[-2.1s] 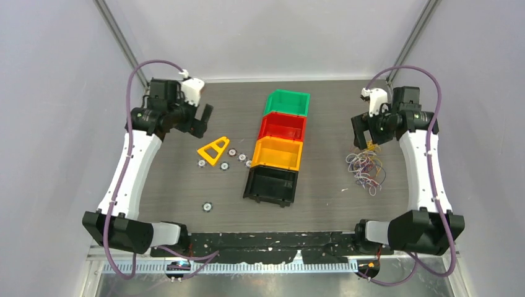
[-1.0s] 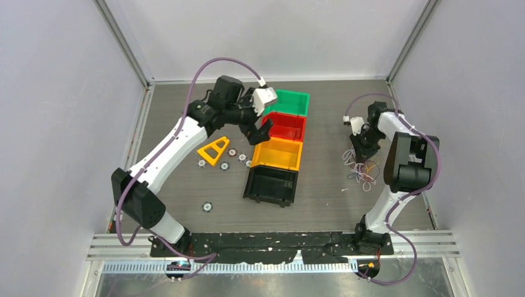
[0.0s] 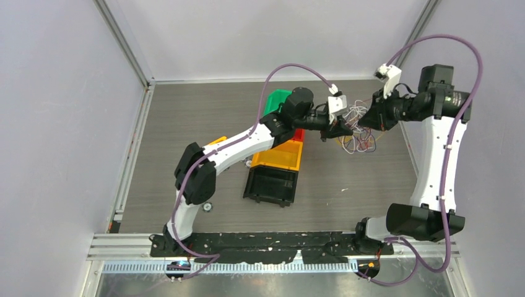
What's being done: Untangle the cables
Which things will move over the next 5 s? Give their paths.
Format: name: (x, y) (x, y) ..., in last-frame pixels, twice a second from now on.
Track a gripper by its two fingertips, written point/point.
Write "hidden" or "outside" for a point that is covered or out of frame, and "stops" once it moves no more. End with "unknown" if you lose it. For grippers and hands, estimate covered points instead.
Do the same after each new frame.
tangled multicolored cable bundle: (358, 131) (358, 131) (342, 129) (341, 125) (344, 120) (341, 121) (338, 123) (349, 132) (345, 154) (349, 151) (367, 132)
yellow cable: (343, 139) (341, 143) (325, 144) (323, 146) (333, 147) (309, 157) (306, 146) (304, 145) (314, 160) (314, 156) (338, 153)
blue cable: (361, 135) (362, 135) (346, 132) (344, 127) (345, 122) (333, 123) (323, 116) (345, 124) (347, 151) (351, 148) (368, 132)
red cable: (359, 133) (361, 132) (349, 130) (347, 124) (350, 116) (349, 120) (344, 123) (351, 134) (346, 157) (349, 154) (370, 133)
robot's left gripper: (351, 131)/(351, 132) (353, 127)/(353, 128) (335, 126)/(336, 127) (343, 125)/(344, 126) (342, 120)/(343, 120) (312, 112)/(312, 113) (312, 104)/(313, 105) (347, 111)/(348, 112) (350, 132)/(350, 133) (349, 125)/(349, 126) (304, 100)/(311, 124)
robot's right gripper: (361, 122)/(362, 121) (369, 117)/(370, 117) (368, 136)/(384, 134) (344, 135)/(359, 134) (351, 132)/(351, 132) (397, 132)/(398, 132) (398, 157)/(399, 157) (379, 137)/(398, 132) (344, 137)/(358, 126) (346, 134)/(347, 133) (372, 117)/(373, 117)

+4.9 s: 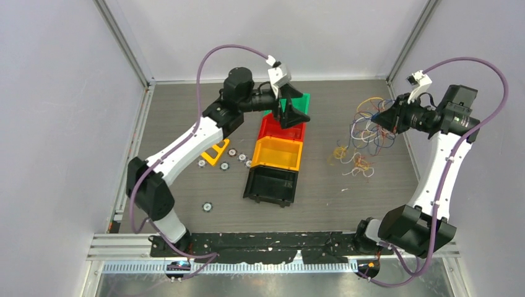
tangled multicolored cable bundle: (367, 134) (365, 119) (369, 111) (392, 91) (382, 98) (394, 92) (416, 98) (399, 122) (374, 136) (361, 138) (353, 140)
yellow cable: (340, 153) (323, 146) (331, 137) (354, 125) (340, 135) (326, 124) (258, 117) (222, 134) (252, 144) (269, 150) (277, 153)
blue cable: (369, 133) (362, 119) (369, 107) (391, 84) (381, 96) (390, 88) (403, 91) (396, 116) (363, 135) (348, 137) (339, 139)
red cable: (370, 135) (370, 115) (375, 102) (402, 80) (392, 90) (404, 82) (425, 90) (406, 116) (378, 132) (365, 134) (356, 136)
robot's left gripper: (305, 98)/(312, 119) (311, 127)/(315, 149) (320, 144)/(320, 144) (300, 132)/(304, 154) (335, 124)/(339, 144) (305, 140)/(305, 141) (214, 114)/(214, 114) (208, 117)/(208, 118) (259, 132)/(259, 132) (275, 142)/(281, 153) (307, 118)/(311, 141)
robot's right gripper: (373, 118)/(374, 118) (373, 101)/(373, 100) (378, 84)/(379, 83) (407, 61)/(407, 61) (394, 70)/(395, 70) (409, 62)/(409, 62) (430, 74)/(432, 75) (410, 103)/(411, 103) (368, 118)/(369, 118) (356, 120)/(357, 119) (348, 120)/(349, 119)

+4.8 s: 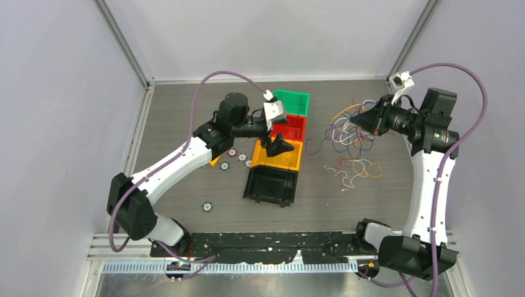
tangled multicolored cable bundle: (354, 139) (350, 142) (350, 142) (351, 155) (353, 162) (354, 168) (353, 155) (351, 142) (348, 134) (346, 133) (345, 137)
blue cable: (340, 138) (336, 141) (328, 142) (318, 140) (333, 155) (346, 170) (343, 160) (340, 150) (342, 136) (338, 138) (335, 142)
red cable: (358, 135) (353, 138) (353, 138) (347, 147) (353, 159) (358, 170) (353, 155) (347, 140) (343, 132) stops
robot's left gripper: (290, 124)/(295, 148) (324, 128)/(326, 144) (306, 140)/(306, 140) (283, 112)/(283, 113) (273, 94)/(273, 95) (260, 74)/(263, 80) (290, 126)/(293, 142) (314, 146)/(313, 161) (329, 148)/(329, 160) (334, 143)/(336, 155) (339, 151)/(339, 152)
robot's right gripper: (352, 119)/(352, 118) (346, 121)/(347, 121) (352, 122)/(353, 121) (358, 142)/(359, 141) (360, 150)/(361, 150) (365, 160)/(366, 160) (361, 135)/(362, 134) (357, 117)/(358, 116) (353, 106)/(354, 106) (352, 108)/(353, 108) (350, 113)/(351, 113)

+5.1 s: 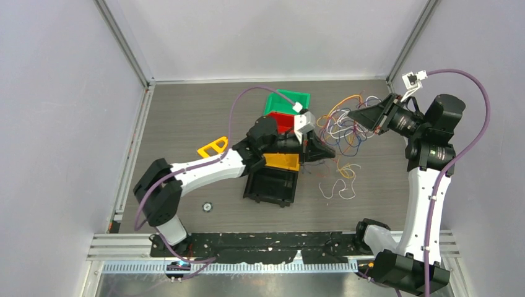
tangled multicolored cable bundle: (345, 138) (337, 150) (346, 160) (352, 170) (348, 173) (356, 179) stops
blue cable: (335, 143) (324, 156) (320, 150) (316, 142) (285, 132) (217, 99) (229, 132) (245, 166) (258, 170) (268, 165) (269, 175)
red cable: (340, 131) (335, 143) (344, 153) (351, 163) (347, 168) (356, 180) stops
robot's left gripper: (335, 152)/(335, 153) (312, 159)/(312, 160) (292, 151)/(292, 152) (279, 122)/(280, 123) (267, 107)/(268, 108) (235, 56)/(236, 57) (245, 90)/(246, 91) (261, 126)/(261, 127) (270, 139)/(270, 140) (273, 122)/(274, 123) (285, 157)/(285, 158)
robot's right gripper: (350, 113)/(351, 113) (351, 120)/(351, 120) (378, 131)/(379, 131) (377, 151)/(378, 151) (367, 153)/(368, 153) (378, 164)/(379, 164) (376, 161)/(377, 161) stops

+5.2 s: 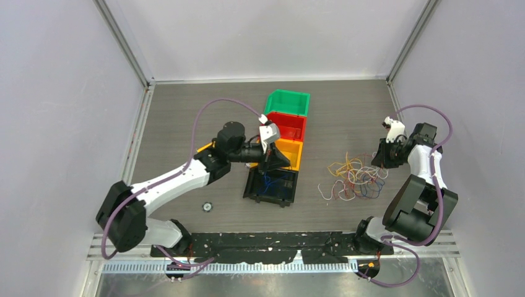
tangled multicolored cable bundle: (355, 177) (354, 178) (353, 178) (348, 176) (340, 173) (340, 176) (336, 178) (332, 180) (330, 177) (330, 174) (331, 168)
red cable: (354, 179) (353, 179) (352, 179) (346, 176) (339, 172) (337, 174) (334, 175) (331, 176) (330, 170) (331, 160) (329, 155)
robot's left gripper: (290, 163)/(290, 163) (286, 174)/(286, 174) (280, 160)/(282, 180) (270, 162)/(271, 176) (305, 142)/(307, 158) (330, 150)/(332, 161) (335, 150)/(336, 158) (337, 157)/(337, 158) (343, 150)/(343, 151) (336, 134)/(337, 134) (338, 133)/(338, 134)
robot's right gripper: (373, 163)/(374, 163) (373, 165)/(374, 165) (367, 163)/(368, 163) (356, 157)/(356, 156) (348, 148)/(349, 148) (346, 152)/(347, 151) (344, 155)/(344, 154) (343, 157)/(345, 156) (340, 163)/(344, 161) (337, 166)/(351, 154) (336, 144)/(351, 135)

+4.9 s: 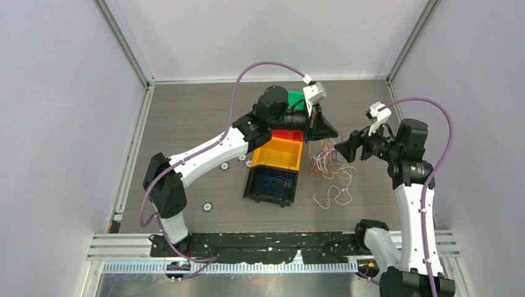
red cable: (328, 155) (335, 151) (341, 115) (325, 82) (328, 92) (327, 56) (318, 51) (310, 56) (301, 56) (298, 70) (290, 67)
robot's left gripper: (338, 133)/(338, 133) (342, 129)/(342, 130) (337, 91)/(337, 92) (321, 59)/(321, 60) (325, 62)/(325, 62) (316, 26)/(317, 27) (297, 4)/(298, 5) (305, 40)/(306, 41) (297, 34)/(298, 35) (294, 53)/(294, 54) (281, 46)/(281, 46)
robot's right gripper: (336, 146)/(352, 136) (331, 144)/(339, 141) (333, 151)/(341, 149) (327, 157)/(342, 149) (305, 160)/(317, 146) (306, 156)/(312, 151) (328, 162)/(333, 157) (334, 164)/(340, 160) stops

